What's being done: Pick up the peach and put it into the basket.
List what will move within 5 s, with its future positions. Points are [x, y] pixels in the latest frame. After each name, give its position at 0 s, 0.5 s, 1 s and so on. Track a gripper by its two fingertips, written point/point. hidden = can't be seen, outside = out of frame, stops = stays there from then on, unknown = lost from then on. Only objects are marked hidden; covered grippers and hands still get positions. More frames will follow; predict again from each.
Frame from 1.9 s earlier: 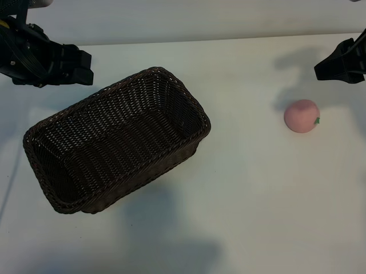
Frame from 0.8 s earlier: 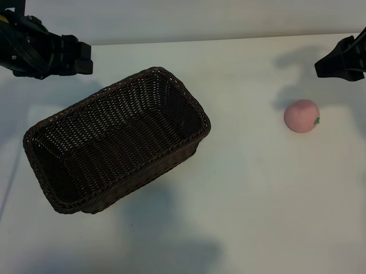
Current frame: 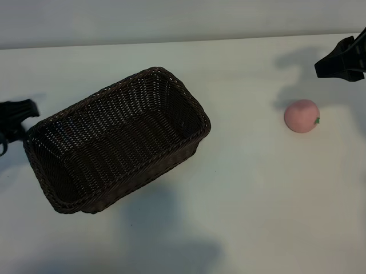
dark brown wicker basket: [117, 140] [117, 140] [117, 140] [118, 140] [131, 146] [152, 145] [153, 128] [165, 106] [183, 96] [204, 99] [206, 98]
left gripper: [37, 111]/[25, 136] [60, 118]/[39, 146] [79, 134]/[59, 161] [89, 155]/[69, 164] [92, 156]/[72, 164] [97, 143]/[79, 149] [96, 124]/[78, 131] [106, 100]/[86, 106] [129, 86]/[111, 93] [152, 89]/[134, 96] [154, 91]/[136, 99]

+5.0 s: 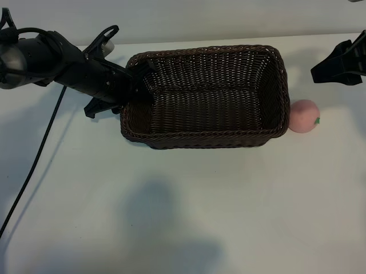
left gripper: [154, 91]/[136, 98] [157, 92]/[132, 103] [120, 63]/[109, 81] [100, 47]/[97, 68] outside outside outside outside outside outside outside
right gripper: [312, 71]/[315, 82] [312, 71]/[315, 82] [311, 72]/[315, 83] [311, 72]/[314, 84] [311, 73]/[314, 84] [311, 73]/[314, 85] [310, 73]/[314, 85] [310, 73]/[313, 84] [309, 73]/[312, 84] [323, 84]/[328, 94] [334, 96]/[340, 105]

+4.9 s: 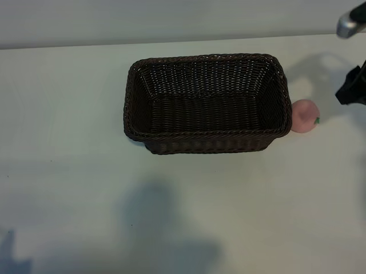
pink peach: [302, 116] [302, 116] [302, 116] [302, 116] [301, 115] [315, 87] [298, 66] [228, 75] [206, 100] [212, 116] [216, 115]
right gripper: [336, 95]/[342, 103] [327, 102]/[332, 112] [317, 109]/[322, 121] [311, 112]/[315, 127] [307, 112]/[311, 130] [320, 86]/[321, 106] [304, 67]/[305, 87] [235, 74]/[238, 95] [208, 92]/[208, 111] [211, 71]/[215, 90] outside

